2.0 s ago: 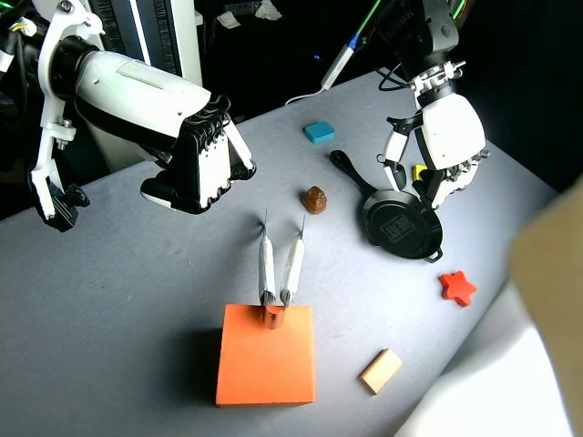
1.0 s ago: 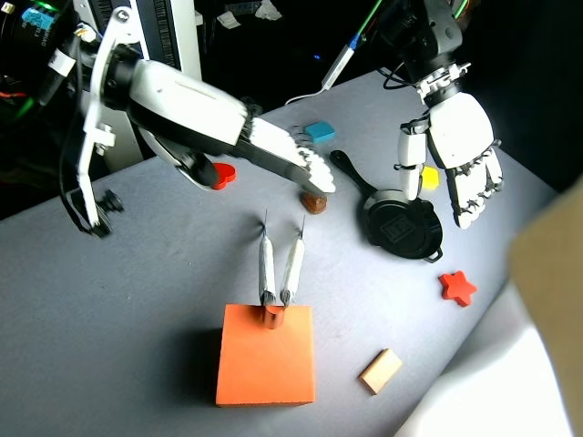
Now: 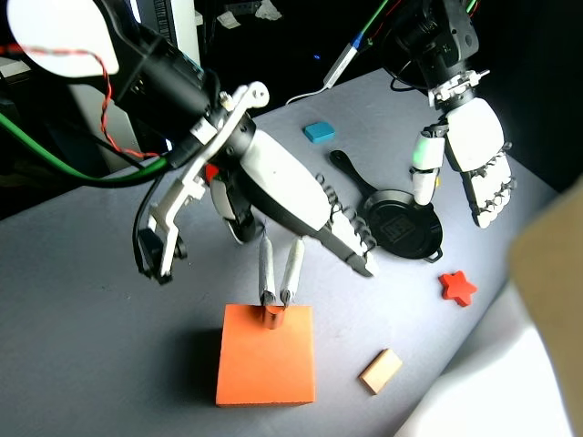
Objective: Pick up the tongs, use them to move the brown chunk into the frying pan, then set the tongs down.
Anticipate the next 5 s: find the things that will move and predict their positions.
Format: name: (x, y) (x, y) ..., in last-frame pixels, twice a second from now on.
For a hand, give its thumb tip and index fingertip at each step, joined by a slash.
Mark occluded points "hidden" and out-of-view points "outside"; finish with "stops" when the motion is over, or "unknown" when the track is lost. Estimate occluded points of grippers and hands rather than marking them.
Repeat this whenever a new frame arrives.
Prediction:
metal tongs with white grips: (280, 269) (280, 269) (280, 269) (280, 269) (279, 269) (276, 269) (273, 269) (273, 268) (278, 268) (276, 255) (273, 239)
orange box: (266, 355) (266, 355) (266, 355) (266, 355) (265, 355) (263, 356) (261, 357) (258, 357) stops
left robot hand: (246, 239)/(360, 251) (242, 246)/(341, 272) (245, 255)/(340, 275) (245, 263)/(335, 281) (247, 269)/(328, 285) (246, 271)/(316, 284) (245, 273)/(304, 283) (249, 273)/(298, 284) (258, 271)/(302, 286) (258, 258)/(300, 276) (256, 243)/(297, 264)
right robot hand: (422, 202)/(482, 225) (412, 204)/(478, 228) (413, 206)/(481, 229) stops

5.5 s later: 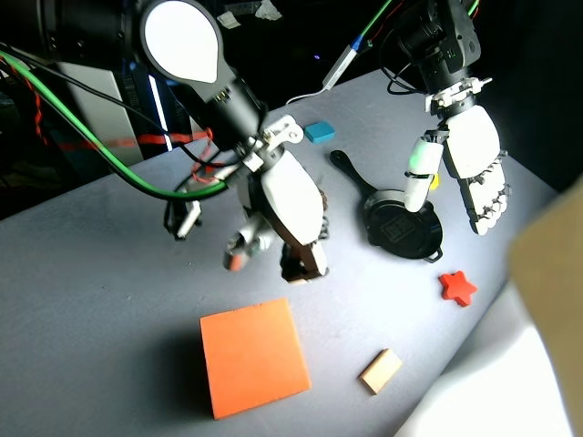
metal tongs with white grips: (270, 223) (270, 218) (271, 213) (271, 208) (273, 220) (269, 223) (273, 224) (276, 226) (279, 227) (282, 225) (287, 225)
left robot hand: (254, 229)/(293, 252) (256, 224)/(293, 248) (258, 220)/(292, 243) (261, 216)/(291, 239) (261, 229)/(291, 251) (255, 229)/(285, 253) (260, 230)/(291, 253) (261, 233)/(293, 255) (262, 234)/(297, 256) (265, 232)/(301, 255) (269, 234)/(308, 255)

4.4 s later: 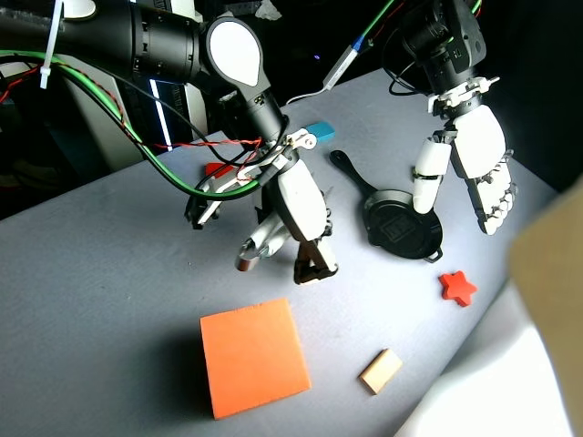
metal tongs with white grips: (281, 226) (286, 223) (291, 231) (292, 232) (293, 230) (292, 227) (291, 226) (292, 225) stops
left robot hand: (264, 232)/(300, 255) (269, 232)/(307, 254) (271, 239)/(311, 258) (271, 242)/(314, 260) (273, 240)/(315, 257) (271, 239)/(314, 252) (269, 240)/(310, 250) (269, 244)/(304, 247) stops

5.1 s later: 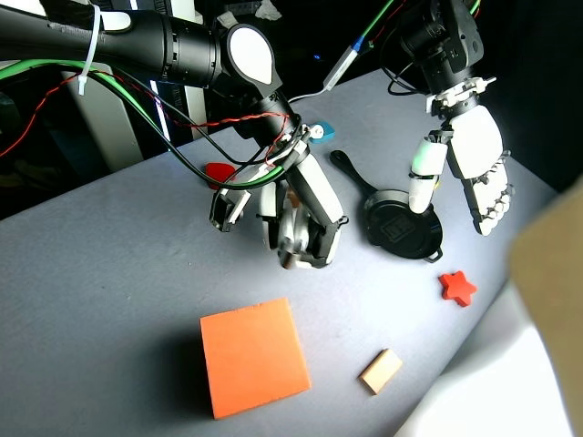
metal tongs with white grips: (295, 223) (297, 208) (298, 206) (302, 209) (346, 205) (396, 219) (407, 228) (404, 235) (409, 243) (392, 221) (339, 226)
left robot hand: (271, 247)/(305, 243) (284, 237)/(297, 232) (283, 234)/(298, 230) (289, 242)/(302, 235) (336, 241)/(346, 231) (381, 247)/(390, 237) (394, 255)/(405, 244) (389, 257)/(405, 251) (394, 265)/(424, 259) (375, 247)/(408, 247) (322, 235)/(356, 247)
right robot hand: (417, 211)/(485, 233) (416, 211)/(485, 233) (416, 210)/(484, 232) (426, 212)/(493, 230) (441, 212)/(506, 228) (456, 212)/(519, 223) (460, 214)/(524, 221) (461, 212)/(522, 223) (460, 212)/(521, 224) (458, 212)/(519, 224) (439, 213)/(502, 231)

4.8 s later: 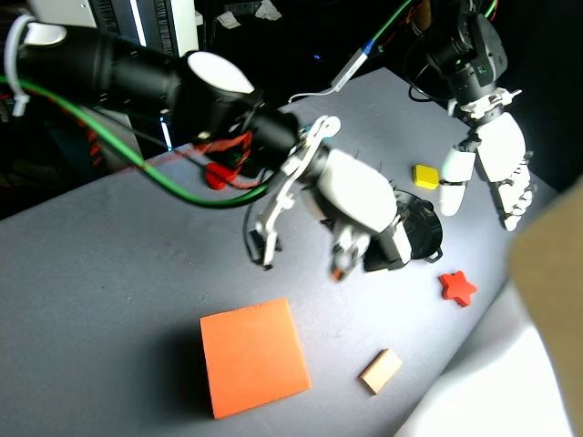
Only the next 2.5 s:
metal tongs with white grips: (353, 226) (318, 227) (293, 231) (288, 231) (282, 230) (276, 229)
left robot hand: (336, 233)/(373, 245) (300, 239)/(332, 250) (273, 244)/(309, 257) (255, 239)/(291, 254) (237, 234)/(274, 252) (219, 229)/(257, 249)
right robot hand: (448, 213)/(509, 228) (424, 214)/(490, 237) (411, 208)/(478, 235) (405, 206)/(469, 234) (400, 204)/(459, 234) (394, 202)/(449, 233)

